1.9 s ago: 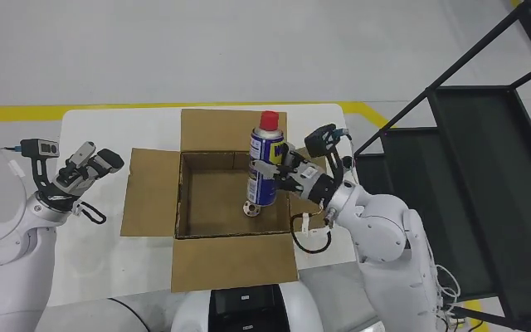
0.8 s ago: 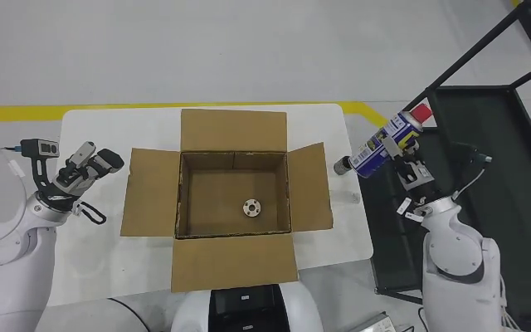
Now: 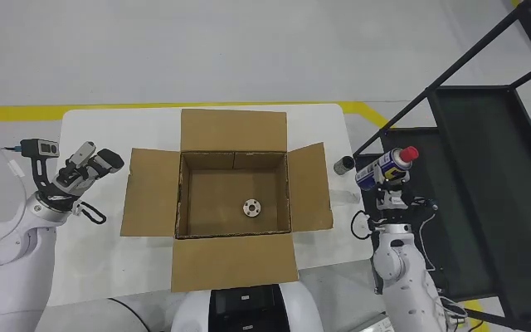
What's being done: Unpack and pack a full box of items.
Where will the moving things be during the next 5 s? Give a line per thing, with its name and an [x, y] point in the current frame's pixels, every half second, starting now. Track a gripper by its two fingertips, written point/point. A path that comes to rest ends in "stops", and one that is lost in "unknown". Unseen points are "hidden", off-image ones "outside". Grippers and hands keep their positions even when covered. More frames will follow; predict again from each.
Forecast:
blue spray can with red cap: [385, 168] [382, 170] [370, 175] [363, 175] [376, 177] [375, 186] [366, 203] [363, 207] [363, 211] [356, 208] [355, 207]
robot's right gripper: [377, 165]/[396, 166] [373, 166]/[393, 167] [360, 172]/[382, 173] [355, 172]/[373, 174] [367, 171]/[388, 174] [366, 177]/[386, 180] [358, 202]/[380, 204] [354, 204]/[375, 205] [354, 209]/[375, 209] [347, 206]/[367, 206] [342, 207]/[368, 206]

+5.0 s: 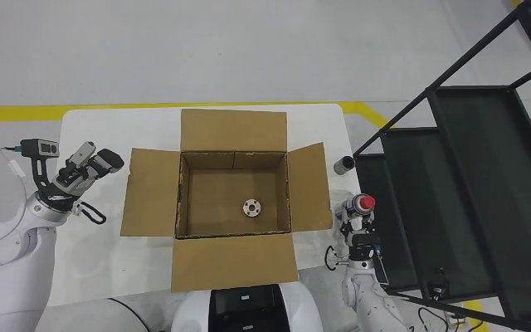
robot's right gripper: [342, 207]/[368, 206] [349, 220]/[395, 220] [358, 214]/[410, 206] [341, 189]/[395, 167] [336, 189]/[387, 158] [327, 191]/[375, 152] [293, 199]/[319, 146] [277, 205]/[297, 152] [265, 219]/[282, 167] [248, 222]/[260, 176] [249, 221]/[262, 175]

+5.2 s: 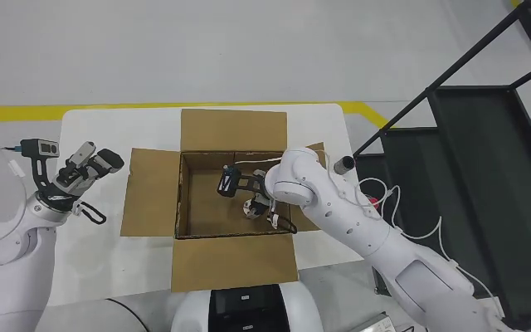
robot's right gripper: [249, 221]/[262, 175] [249, 221]/[262, 175] [249, 221]/[262, 175] [249, 228]/[257, 184] [245, 228]/[253, 188] [247, 223]/[253, 196] [247, 217]/[251, 200] [238, 211]/[242, 192] [239, 207]/[244, 187] stops

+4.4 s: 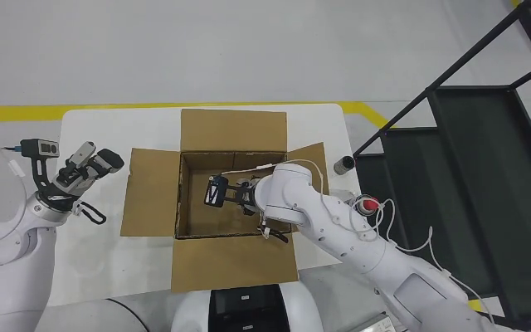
round metal flange with holes: hidden hidden hidden hidden [265, 207] [265, 207] [265, 207] [271, 206] [285, 206] [307, 207] [326, 207]
robot's right gripper: [239, 207]/[244, 187] [239, 207]/[244, 187] [239, 207]/[244, 187] [235, 210]/[239, 189] [260, 217]/[267, 194] [263, 217]/[269, 194] [263, 217]/[269, 194] [263, 217]/[269, 194] [272, 215]/[281, 191] [319, 216]/[330, 196] [320, 217]/[330, 197]

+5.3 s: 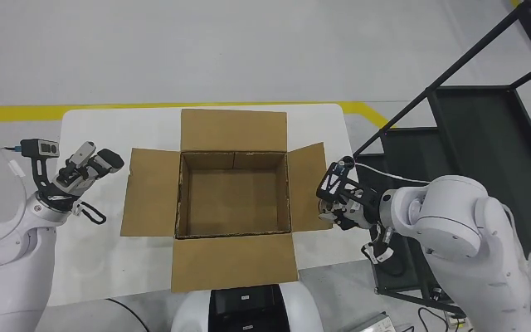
round metal flange with holes: [326, 207] [326, 207] [340, 211] [354, 232] [351, 241] [343, 245] [337, 248] stops
robot's right gripper: [320, 217]/[330, 197] [320, 217]/[330, 197] [331, 218]/[343, 199] [350, 238]/[364, 223] [343, 262]/[356, 249] [335, 261]/[347, 249] [330, 253]/[342, 243] [324, 255]/[342, 239] [332, 272]/[362, 243] [332, 280]/[361, 248] [320, 271]/[347, 241]

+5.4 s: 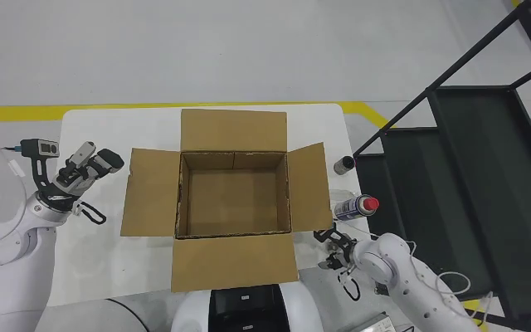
round metal flange with holes: [334, 247] [334, 247] [337, 248] [348, 243] [340, 220] [308, 203] [280, 207] [280, 207] hidden hidden hidden
robot's right gripper: [318, 268]/[345, 239] [319, 262]/[344, 239] [329, 253]/[341, 243] [342, 253]/[355, 241] [345, 220]/[357, 205] [298, 216]/[307, 196] [277, 217]/[285, 197] [273, 212]/[279, 193] [245, 215]/[251, 198] [243, 214]/[249, 198] [248, 215]/[254, 199]

